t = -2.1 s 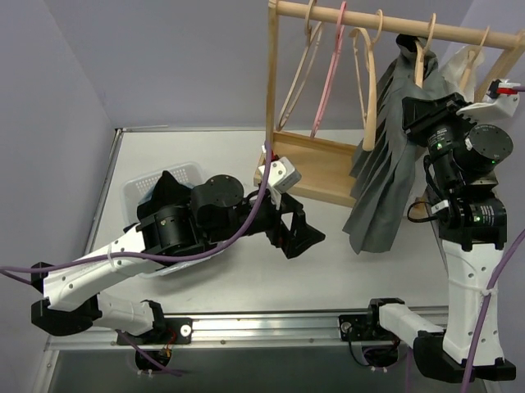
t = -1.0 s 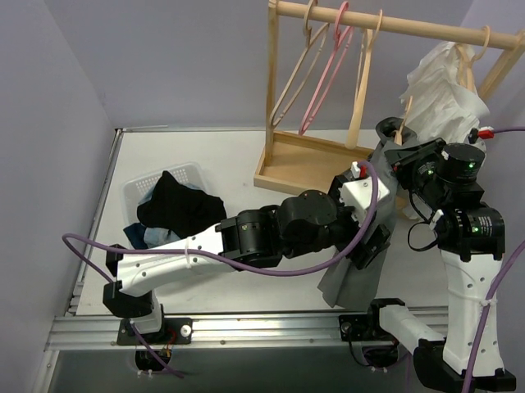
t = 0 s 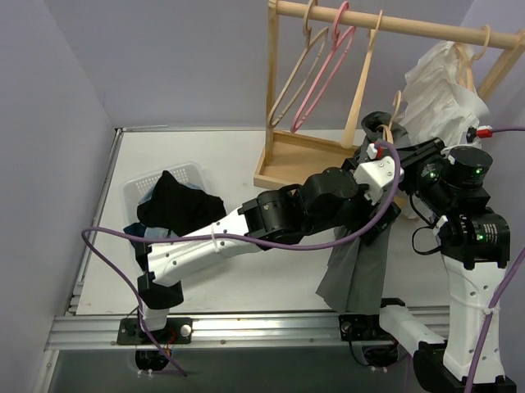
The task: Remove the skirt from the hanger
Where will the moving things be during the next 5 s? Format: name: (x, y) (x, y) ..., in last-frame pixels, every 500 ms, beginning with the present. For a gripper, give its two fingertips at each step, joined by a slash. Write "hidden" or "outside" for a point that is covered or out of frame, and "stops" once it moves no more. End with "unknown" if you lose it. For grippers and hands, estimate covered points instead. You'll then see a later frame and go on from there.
grey pleated skirt: (367, 219) (372, 223) (381, 219) (371, 215) (369, 195) (327, 216) (308, 229) (319, 231) (317, 229) stops
beige plastic hanger: (386, 160) (386, 161) (388, 162) (388, 158) (400, 150) (360, 172) (351, 184) (361, 188) stops
robot's left gripper: (365, 190)/(391, 220) (371, 190)/(398, 219) (370, 171)/(397, 191) (370, 181)/(398, 202) (372, 186)/(380, 192) (315, 202)/(322, 208) (295, 208)/(301, 216) (306, 210)/(310, 218) (303, 205)/(307, 213) (305, 201)/(309, 209) (309, 202)/(313, 211)
robot's right gripper: (380, 150)/(381, 152) (381, 153)/(382, 154) (378, 155)/(379, 157) (378, 156)/(379, 157) (379, 156)/(380, 159) (371, 158)/(392, 174) (354, 149)/(373, 162) (357, 152)/(371, 164) (368, 160)/(384, 175) (358, 168)/(370, 185) (360, 161)/(365, 178)

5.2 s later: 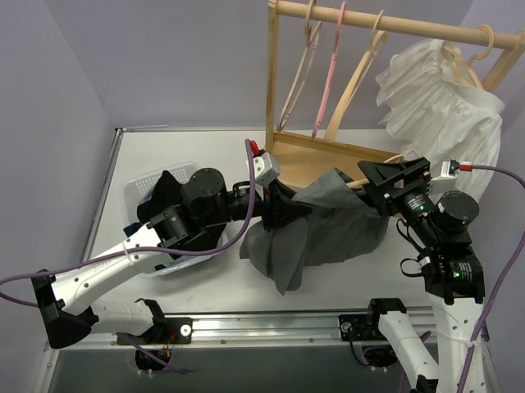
grey pleated skirt: (317, 228) (325, 224) (357, 215) (371, 212) (368, 216) (366, 218) (367, 222) (357, 225) (356, 221) (363, 214) (364, 208)
beige plastic hanger: (361, 185) (366, 181) (383, 170) (392, 165) (392, 166) (392, 166) (391, 169) (385, 175) (380, 177) (373, 177) (365, 174)
robot's left gripper: (310, 201)/(313, 209) (317, 198)/(320, 206) (315, 214)/(317, 232) (322, 218)/(331, 246) (344, 199)/(361, 232) (349, 189)/(368, 216) (361, 192)/(362, 194) (337, 213)/(338, 214) (308, 218)/(308, 218) (285, 222)/(285, 222) (308, 250)/(308, 251)
robot's right gripper: (361, 161)/(363, 177) (365, 162)/(365, 171) (377, 156)/(377, 157) (377, 157)/(377, 157) (377, 160)/(377, 160) (377, 160)/(377, 160) (377, 163)/(377, 163) (376, 167)/(376, 167) (378, 159)/(378, 160) (386, 153)/(386, 153) (383, 145)/(383, 146)

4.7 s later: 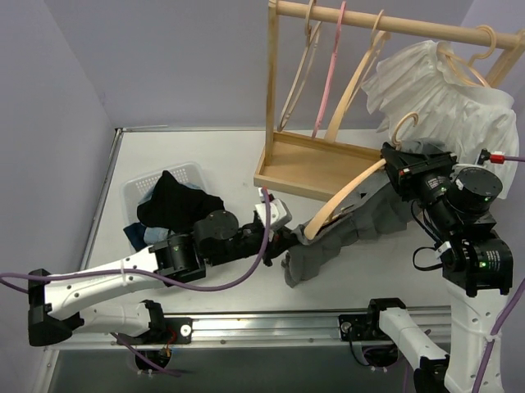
grey pleated skirt: (366, 211) (362, 206) (358, 179) (356, 163) (344, 167) (322, 181) (299, 196) (257, 196) (205, 190) (163, 173) (123, 169)
beige plastic hanger: (369, 178) (361, 171) (356, 168) (355, 172) (357, 176) (362, 178) (367, 180) (376, 184) (386, 195) (386, 199) (381, 200)
robot's left gripper: (302, 237)/(302, 238) (302, 238)/(302, 239) (316, 208)/(316, 208) (315, 183)/(315, 183) (328, 160)/(328, 160) (309, 122)/(310, 122) (303, 159)/(304, 159) (254, 168)/(254, 168) (183, 132)/(184, 132) (120, 88)/(120, 88) (12, 82)/(13, 82)
robot's right gripper: (384, 148)/(384, 149) (377, 138)/(377, 139) (369, 121)/(369, 121) (365, 124)/(365, 124) (363, 140)/(363, 141) (351, 162)/(351, 163) (359, 165)/(359, 165) (370, 170)/(370, 170) (370, 186)/(371, 186) (366, 187)/(366, 188) (360, 188)/(360, 188)

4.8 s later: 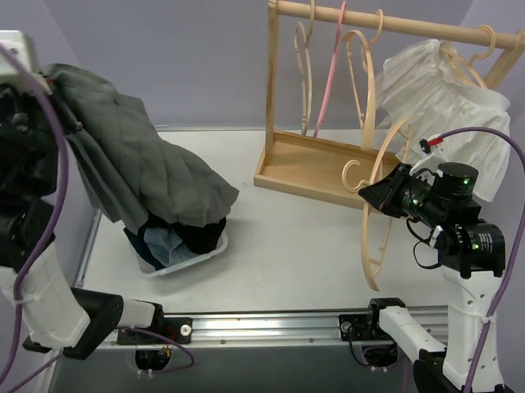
grey pleated skirt: (139, 157) (91, 193) (142, 195) (185, 199) (188, 207) (186, 208) (186, 209) (182, 212) (173, 218) (166, 223) (165, 223)
beige plastic hanger: (382, 200) (380, 201) (381, 201) (382, 201) (381, 194) (381, 193) (381, 193) (380, 195) (378, 198) (373, 200) (365, 198)
white laundry basket with clothes: (175, 219) (175, 219) (175, 219) (175, 219) (175, 219) (175, 219) (175, 219) (171, 221) (163, 226) (157, 229) (157, 229)
robot's left gripper: (54, 80)/(55, 80) (60, 79)/(60, 79) (173, 110)/(173, 110) (165, 171)/(166, 171) (154, 215)/(154, 215) (162, 231)/(162, 230) (138, 240)/(154, 216) (157, 175)/(173, 165) (183, 220)/(183, 220) (173, 217)/(180, 209) (185, 167)/(206, 163)
robot's right gripper: (361, 188)/(362, 189) (359, 191)/(359, 191) (361, 193)/(361, 194) (359, 192)/(360, 192) (358, 187)/(359, 187) (359, 186)/(359, 186) (359, 186)/(359, 186) (359, 186)/(360, 186) (359, 187)/(359, 187) (354, 189)/(355, 189) (346, 186)/(346, 186)

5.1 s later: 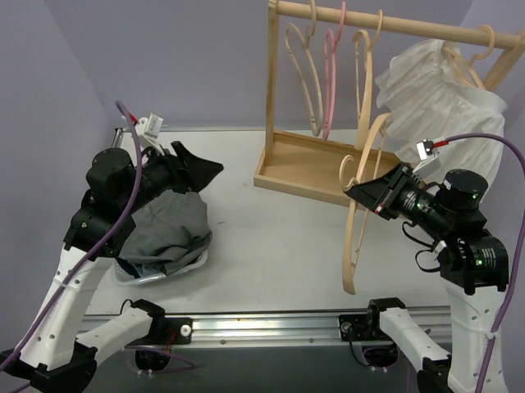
beige plastic hanger: (363, 197) (357, 194) (352, 191) (347, 185) (343, 175) (340, 166) (348, 172) (351, 176) (351, 179) (354, 182) (361, 185)
robot's left gripper: (207, 163)/(224, 165) (303, 211)/(307, 234) (335, 213)/(337, 234) (351, 207)/(353, 214) (344, 199)/(345, 199) (348, 194)/(349, 195) (359, 186)/(359, 186) (360, 188)/(360, 188) (359, 191)/(359, 191) (360, 191)/(360, 191) (357, 196)/(363, 192)
robot's right gripper: (346, 186)/(346, 186) (342, 182)/(342, 182) (338, 174)/(338, 174) (337, 171)/(338, 172) (341, 171)/(348, 177) (348, 217)/(358, 216) (343, 227)/(347, 225) (341, 228)/(341, 228) (338, 219)/(340, 217) (334, 214)/(336, 212) (340, 219)/(340, 219)

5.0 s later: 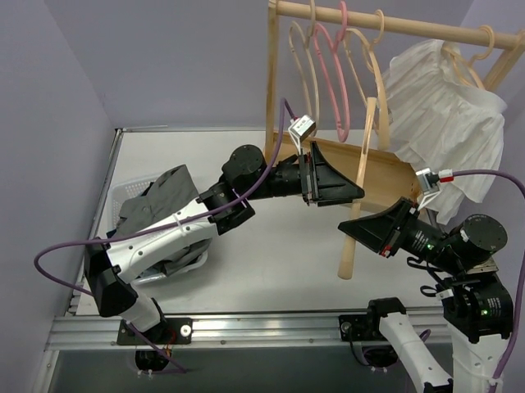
beige plastic hanger: (359, 185) (383, 180) (397, 174) (396, 164) (397, 158) (401, 143) (385, 114) (360, 97) (375, 91) (378, 83) (384, 77)
robot's left gripper: (359, 195)/(364, 191) (302, 204)/(319, 215) (293, 206)/(315, 221) (287, 200)/(310, 217) (289, 202)/(312, 218) (287, 204)/(310, 220) (285, 205)/(309, 222) (279, 206)/(302, 222) (279, 207)/(302, 223) (280, 212)/(303, 227) (277, 212)/(301, 227)
robot's right gripper: (339, 219)/(339, 219) (350, 227)/(350, 227) (366, 210)/(366, 210) (350, 186)/(351, 186) (356, 192)/(357, 192) (338, 183)/(338, 183) (336, 152)/(336, 152) (292, 141)/(293, 141) (331, 109)/(331, 109) (357, 98)/(358, 98) (362, 90)/(362, 91)

